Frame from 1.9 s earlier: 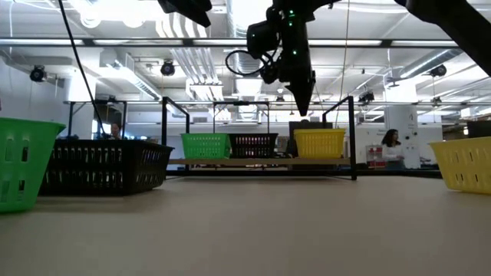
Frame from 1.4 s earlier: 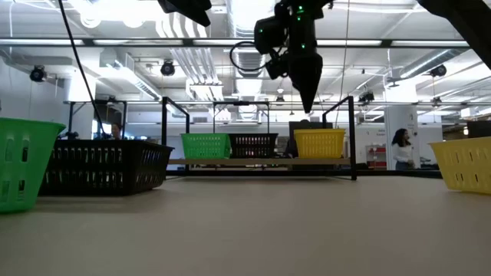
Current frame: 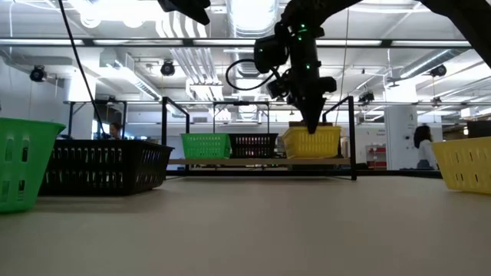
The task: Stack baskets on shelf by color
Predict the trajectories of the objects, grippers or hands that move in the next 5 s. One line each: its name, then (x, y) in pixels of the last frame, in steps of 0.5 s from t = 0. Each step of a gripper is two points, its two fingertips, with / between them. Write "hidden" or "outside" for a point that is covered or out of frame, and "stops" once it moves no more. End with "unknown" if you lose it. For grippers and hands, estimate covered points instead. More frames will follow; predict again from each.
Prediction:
robot's left gripper: (206, 24)/(206, 10) (206, 24)/(206, 10) (186, 25)/(185, 13) (165, 40)/(163, 25) (196, 32)/(193, 12) (205, 34)/(202, 14) (206, 32)/(203, 10) (207, 29)/(204, 7) (207, 29)/(204, 7) (205, 27)/(201, 4) (205, 27)/(200, 3)
robot's right gripper: (312, 133)/(311, 133) (312, 130)/(311, 129) (274, 68)/(276, 71) outside outside outside outside outside outside outside outside

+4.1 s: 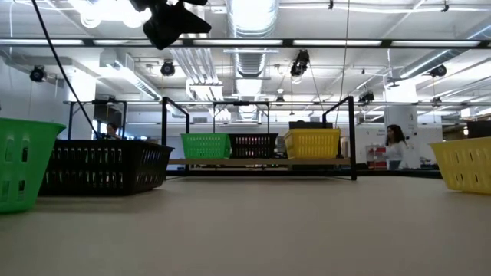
black plastic basket: hidden hidden hidden hidden hidden hidden hidden (256, 64) (256, 95) (258, 119) (262, 128)
robot's left gripper: (207, 27)/(203, 5) (205, 27)/(201, 4) (205, 27)/(200, 3) (205, 27)/(201, 3) (205, 27)/(201, 4) (205, 11)/outside outside (164, 7)/outside (170, 24)/(166, 1) (173, 21)/outside (173, 21)/outside
robot's right gripper: outside outside outside outside outside outside outside (258, 49)/(258, 49) (249, 94)/(249, 94) (262, 115)/(262, 115) (262, 119)/(263, 118)

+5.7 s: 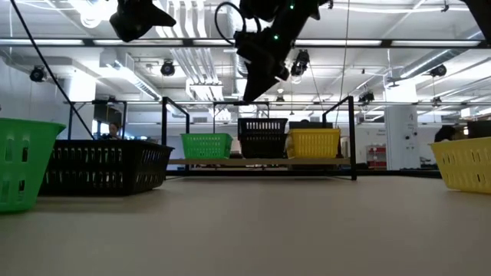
black plastic basket: (262, 131) (263, 133) (263, 143) stops
green plastic basket: (23, 164) (23, 164) (23, 164) (23, 164) (23, 164) (23, 164) (23, 164) (43, 157) (123, 17) (218, 49) (213, 96)
robot's left gripper: (174, 22)/outside (174, 22)/outside (160, 33)/(158, 12) (21, 91)/(19, 78) outside outside outside outside (69, 1)/(69, 1) (208, 58)/(208, 58) (196, 92)/(196, 92)
robot's right gripper: (247, 100)/(251, 100) (252, 116)/(252, 116) (247, 101)/(247, 101) (283, 110)/(283, 110) (296, 81)/(296, 81) (296, 79)/(296, 79) (305, 84)/(305, 84) (323, 69)/(323, 69) (357, 63)/(357, 63) (360, 48)/(360, 48) (340, 49)/(340, 49)

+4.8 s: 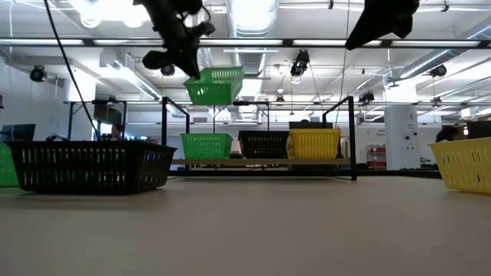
green plastic basket: (215, 86) (211, 112) (210, 131) (209, 142) (209, 142) (209, 142) (209, 142) (209, 142) (209, 142) (209, 142) hidden
black plastic basket: (92, 167) (92, 167) (92, 167) (92, 167) (92, 167) (92, 167) (92, 167) (92, 167) (92, 167) (123, 153) (205, 81)
robot's left gripper: (197, 77)/(197, 77) (195, 102)/(195, 102) (192, 113)/(192, 113) (190, 113)/(198, 110) (221, 79)/(226, 73) (148, 73)/(152, 62) (119, 106)/(130, 96) (150, 145)/(167, 136) (144, 170)/(165, 162) (168, 137)/(169, 136) (213, 22)/(214, 20)
robot's right gripper: (348, 46)/(348, 46) (331, 46)/(331, 46) (330, 45)/(330, 45) (328, 41)/(328, 41) (336, 44)/(336, 44) (357, 72)/(357, 72) (353, 70)/(353, 70) (353, 71)/(353, 71) (355, 75)/(355, 75) (351, 75)/(351, 75) (356, 72)/(356, 72)

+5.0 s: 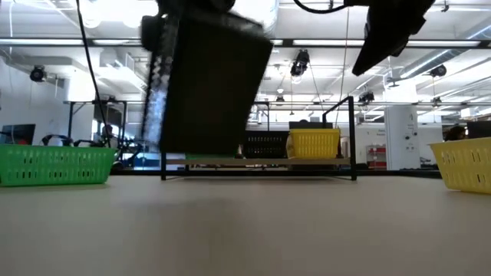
black plastic basket: (205, 81) (242, 63) (259, 85) (261, 114) (263, 128) (264, 133) (264, 137) stops
yellow plastic basket: (467, 165) (467, 165) (467, 165) (467, 165) (467, 165) (467, 165) (467, 165) (467, 165) (467, 165) (464, 165) (411, 143)
robot's left gripper: (213, 22)/(214, 20) (253, 5)/(253, 5) (253, 68)/(253, 68) (258, 112)/(258, 112) (259, 120)/(259, 121) (257, 84)/(262, 82) (263, 120)/(264, 119) (263, 91)/(263, 91) (242, 77)/(243, 77) (234, 91)/(234, 91) (228, 92)/(228, 92)
robot's right gripper: (356, 72)/(356, 72) (376, 49)/(376, 49) (359, 64)/(359, 64) (354, 70)/(354, 70) (351, 68)/(351, 68) (350, 71)/(350, 71) (343, 78)/(343, 78) (357, 87)/(357, 87) (446, 128)/(460, 132) (463, 165)/(480, 165) (411, 146)/(411, 146)

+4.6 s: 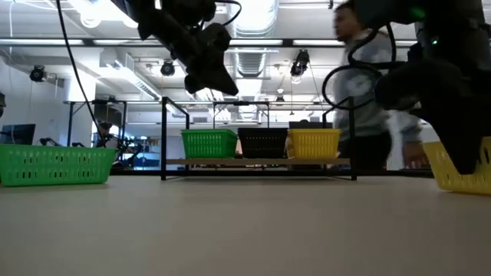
yellow plastic basket: (463, 166) (398, 138) (332, 110) (312, 115) (315, 129) (315, 137) stops
robot's left gripper: (233, 92)/(233, 92) (223, 93)/(223, 92) (203, 97)/(203, 96) (205, 94)/(206, 93) (210, 90)/(210, 89) (210, 89)/(210, 89) (210, 89)/(211, 88) (210, 89)/(211, 88) (218, 43)/(218, 43) (148, 50)/(148, 50) (47, 96)/(47, 95)
robot's right gripper: (477, 172)/(487, 171) (373, 122)/(373, 122) (301, 66)/(301, 66) (314, 112)/(314, 112) (318, 128)/(318, 128) (312, 120)/(310, 119) (314, 130)/(312, 130) (314, 134)/(313, 134) (314, 132)/(311, 132) (287, 89)/(288, 92) (278, 72)/(278, 76)

